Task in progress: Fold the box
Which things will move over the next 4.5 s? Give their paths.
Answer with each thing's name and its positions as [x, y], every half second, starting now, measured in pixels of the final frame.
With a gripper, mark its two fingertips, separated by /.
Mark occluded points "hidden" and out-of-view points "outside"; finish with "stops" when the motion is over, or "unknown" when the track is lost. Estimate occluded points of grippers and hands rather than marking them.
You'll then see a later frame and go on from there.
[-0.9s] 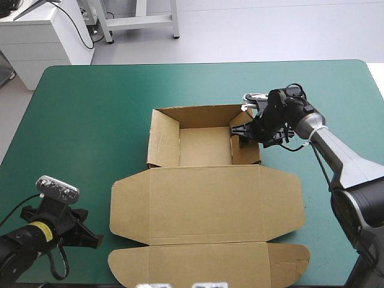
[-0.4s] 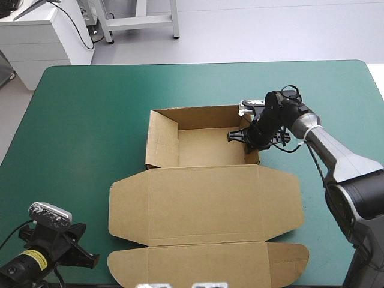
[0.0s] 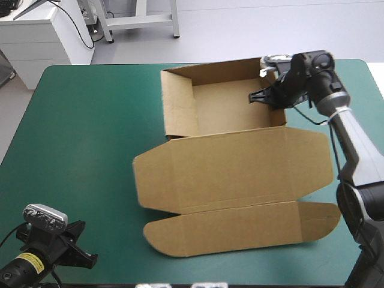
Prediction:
brown cardboard box: [234, 161] [311, 141] [331, 159] [335, 166] stops
left gripper: [80, 221]/[85, 223] [80, 221]/[85, 223] [80, 223]/[84, 224] [80, 223]/[84, 224] [80, 222]/[84, 224] [80, 212]/[84, 214] [77, 213]/[82, 215] [76, 214]/[80, 217] [79, 217]/[84, 219] [82, 218]/[88, 220]
right gripper: [272, 110]/[277, 109] [367, 99]/[372, 100] outside outside [352, 90]/[365, 91] [304, 115]/[308, 112] [323, 165]/[328, 162] [332, 199]/[338, 197] [335, 211]/[341, 210] [334, 215]/[340, 214]

